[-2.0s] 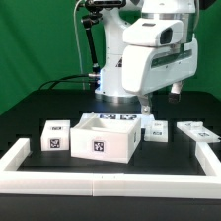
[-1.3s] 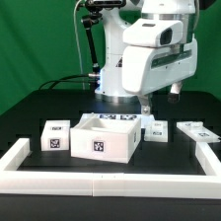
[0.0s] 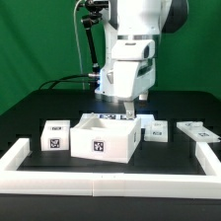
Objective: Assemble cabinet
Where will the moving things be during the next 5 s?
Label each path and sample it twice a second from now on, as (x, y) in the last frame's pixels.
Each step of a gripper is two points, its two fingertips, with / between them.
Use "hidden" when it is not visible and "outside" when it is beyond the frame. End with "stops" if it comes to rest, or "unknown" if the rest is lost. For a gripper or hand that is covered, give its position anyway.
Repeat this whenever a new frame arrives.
white cabinet body: (106, 138) (106, 138) (106, 138) (106, 138) (106, 138) (107, 140) (111, 145) (132, 151) (156, 157) (170, 158) (175, 160)
gripper: (132, 117)/(141, 109) (120, 122)/(131, 113) (122, 130)/(132, 119) (126, 133)/(130, 125) (128, 130)/(128, 129) (128, 129)/(128, 129) (132, 135)/(132, 135) (144, 139)/(144, 138) (163, 144)/(162, 143) (182, 147)/(182, 146) (184, 149)/(182, 144)

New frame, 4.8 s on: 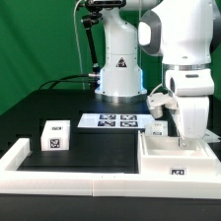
white cabinet door with handle: (198, 131) (198, 131) (198, 131) (198, 131) (198, 131) (198, 131) (198, 131) (198, 131) (198, 131) (194, 127) (190, 122)
gripper: (184, 147)/(183, 146) (184, 150)/(180, 142) (185, 131)/(178, 120) (198, 118)/(188, 109) (197, 120)/(185, 111) (208, 123)/(190, 115) (210, 125)/(192, 117) (207, 133)/(190, 124) (201, 131)/(194, 127) (198, 129)/(197, 128) (193, 122)/(192, 121)

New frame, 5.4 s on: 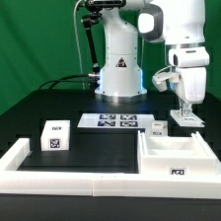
white cabinet door with handle: (187, 118) (182, 119) (176, 121) (173, 122) (176, 124) (178, 125) (177, 125) (178, 125) (177, 127) (177, 128) (179, 131)
gripper: (187, 115)/(186, 114) (182, 116)/(182, 115) (178, 118)/(178, 117) (171, 119)/(171, 119) (173, 121)/(173, 120) (176, 122)/(175, 122) (176, 122)/(176, 122) (177, 122)/(177, 122) (177, 124)/(177, 123) (177, 125)/(177, 124) (177, 128)/(177, 127)

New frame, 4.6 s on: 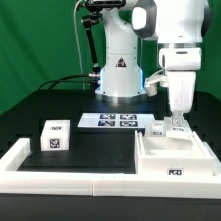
white cabinet door with handle: (177, 128) (179, 132) (180, 134) (183, 139) (186, 144) stops
gripper: (177, 125)/(177, 124) (178, 129)/(177, 128) (179, 131)/(178, 130) (182, 136)/(181, 135) (185, 143)/(185, 141) (187, 143)/(186, 142) (183, 133)/(181, 127) (172, 111)/(173, 103) (166, 114)/(168, 105) (164, 117)/(166, 108) (161, 128)/(164, 118)

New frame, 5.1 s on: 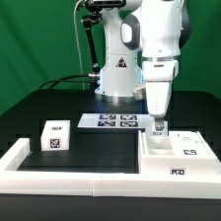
white cabinet door with handle: (156, 131) (156, 131) (156, 130) (155, 126) (153, 120) (153, 120) (149, 121) (150, 124) stops
gripper: (161, 130)/(163, 120) (159, 132)/(162, 124) (160, 128)/(160, 127) (159, 127)/(159, 126) (157, 117)/(157, 116) (156, 117)/(157, 116) (151, 119)/(151, 118) (153, 121)/(152, 120) stops

